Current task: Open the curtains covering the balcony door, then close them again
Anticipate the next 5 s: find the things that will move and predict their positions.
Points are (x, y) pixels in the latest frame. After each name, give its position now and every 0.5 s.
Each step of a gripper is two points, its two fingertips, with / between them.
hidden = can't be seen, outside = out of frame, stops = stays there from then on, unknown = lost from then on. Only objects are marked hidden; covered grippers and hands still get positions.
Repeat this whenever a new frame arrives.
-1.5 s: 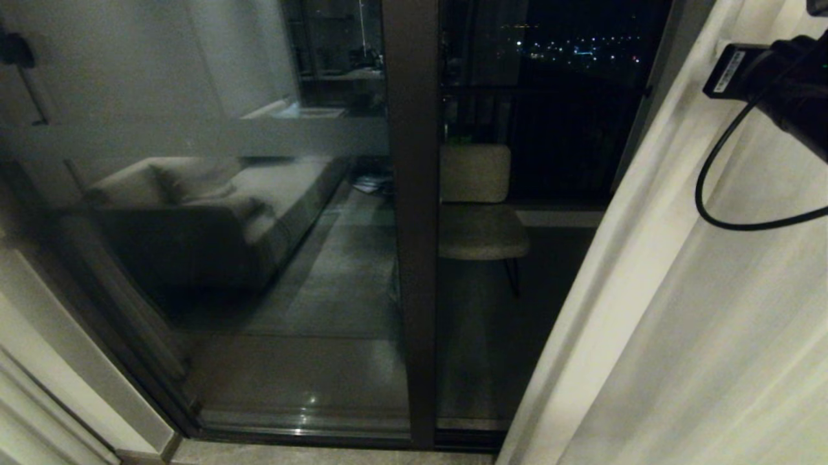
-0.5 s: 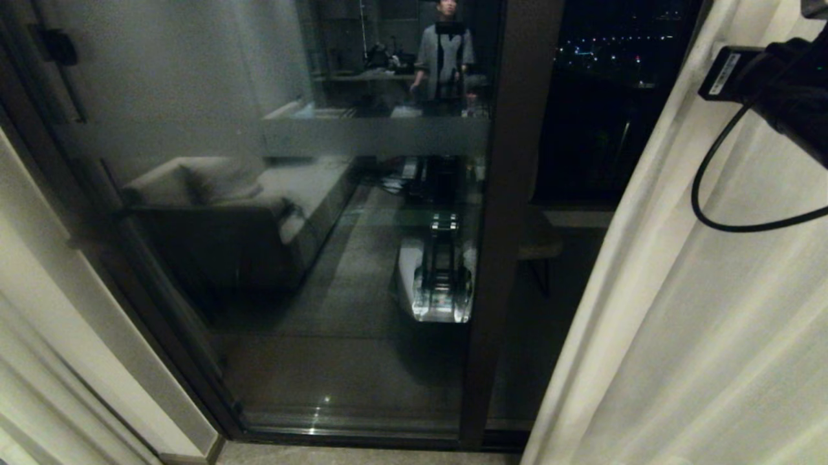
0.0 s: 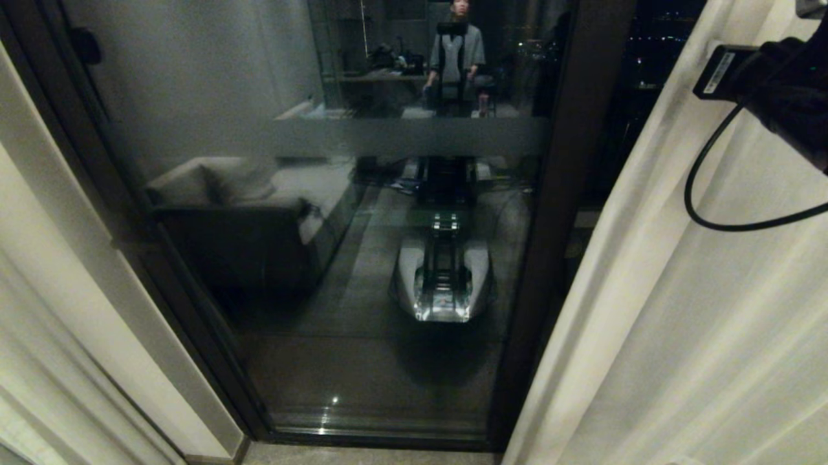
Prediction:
white sheer curtain: (704, 275) (702, 276) (701, 276) (700, 276) (699, 270) (686, 258) (667, 253) (664, 260) (679, 259) (694, 265) (708, 274)
white sheer curtain: (61, 389) (68, 374) (76, 359) (83, 345) stops
robot's right gripper: (709, 54)/(712, 54) (708, 54)/(711, 54) (711, 53)/(713, 53) (711, 53)/(714, 53) (702, 51)/(705, 51) (640, 47)/(643, 47) (589, 57)/(591, 57) (610, 67)/(613, 67) (616, 83)/(632, 82) (623, 91)/(680, 87) (715, 152)/(805, 145)

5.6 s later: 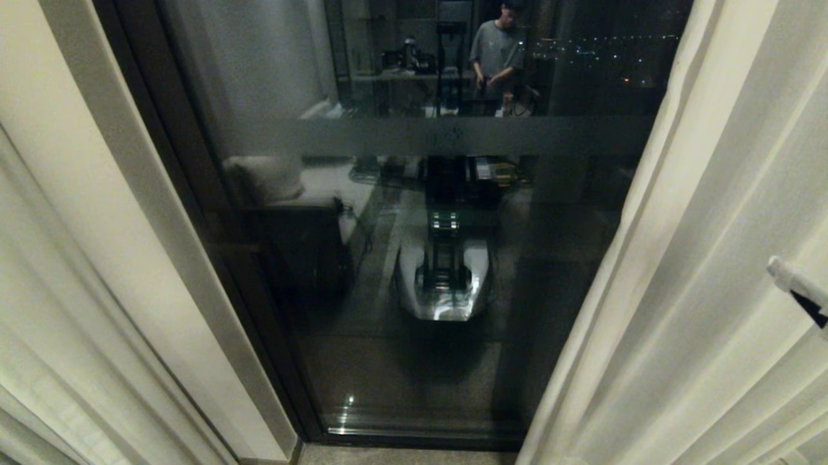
white sheer curtain: (710, 271) (713, 272) (712, 271) (709, 271) (707, 270) (706, 271) (706, 271) (707, 271) (715, 276) (732, 288) (749, 308)
white sheer curtain: (83, 345) (83, 345) (83, 345) (83, 345) (83, 345) (83, 345) (83, 345) (83, 345) (84, 339) (88, 325) (96, 300)
robot's right gripper: (772, 267)/outside (815, 351)/(818, 350) (811, 431)/(813, 431) outside outside stops

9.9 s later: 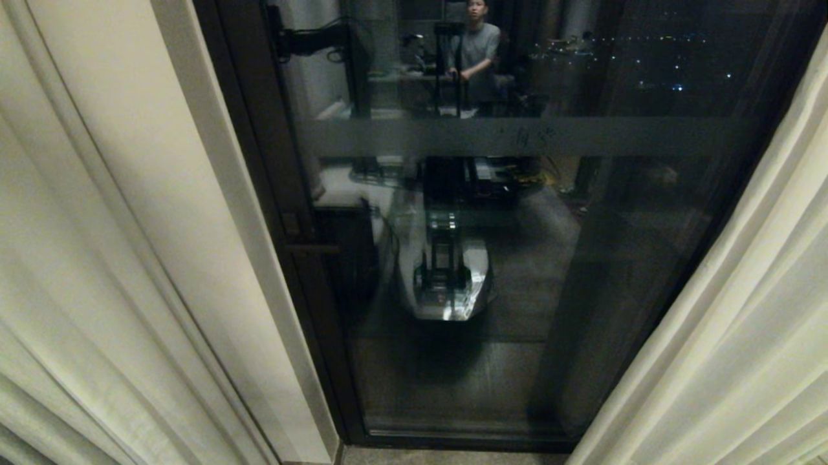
white sheer curtain: (98, 296) (98, 296) (98, 296) (98, 296) (98, 296) (98, 296) (98, 296) (98, 296) (98, 296) (100, 294) (112, 282)
robot's left gripper: outside outside outside/(5, 97) outside/(22, 105) outside/(9, 111) outside outside outside outside (2, 58)/(5, 57) (45, 50)/(48, 49)

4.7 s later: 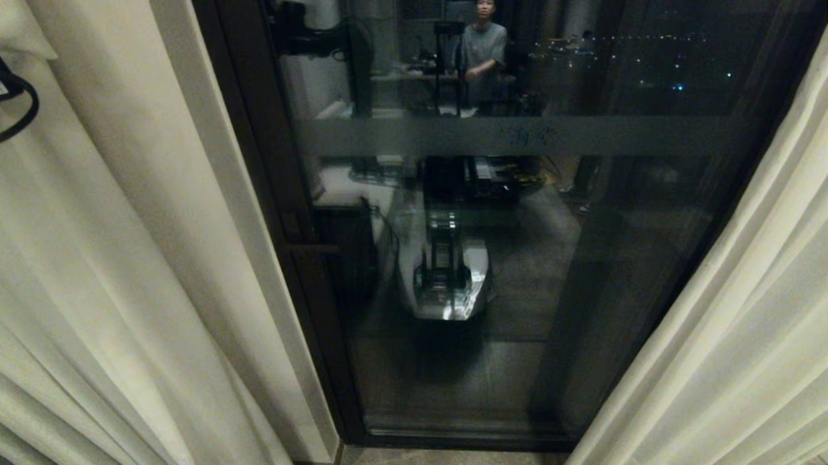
white sheer curtain: (752, 311) (752, 311) (752, 311) (752, 311) (749, 308) (730, 289) (703, 269) (676, 251) (648, 239) (619, 231) (589, 225)
white sheer curtain: (102, 293) (120, 271) (127, 266) (133, 263) (134, 261) (132, 259) (134, 259) stops
robot's left gripper: (13, 54)/(16, 53) (74, 42)/(77, 41) (126, 36)/(129, 35) (139, 36)/(143, 35) (148, 36)/(151, 35) (155, 31)/(158, 30) (156, 36)/(159, 36) (156, 35)/(159, 34) (171, 37)/(174, 36) (179, 41)/(182, 40) (183, 45)/(186, 45)

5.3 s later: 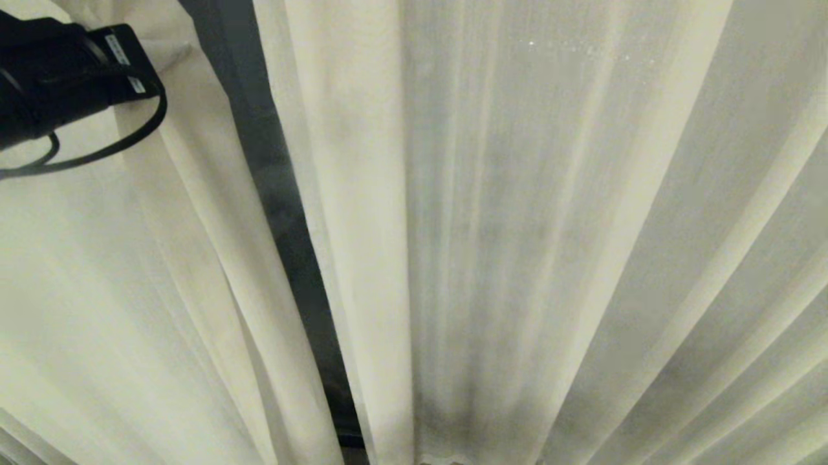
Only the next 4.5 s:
white sheer curtain: (573, 221) (548, 218) (536, 218) stops
white sheer curtain: (140, 257) (140, 257) (140, 257) (142, 257) (149, 256) (164, 247) (192, 239) (214, 235) (229, 235) (245, 235)
robot's left gripper: (183, 46)/(186, 46) (184, 47)/(187, 46) (186, 46)/(189, 46) (183, 42)/(186, 41) (184, 22)/(187, 22) (245, 11)/(248, 11) outside outside (509, 16)/(514, 16) (507, 63)/(511, 63)

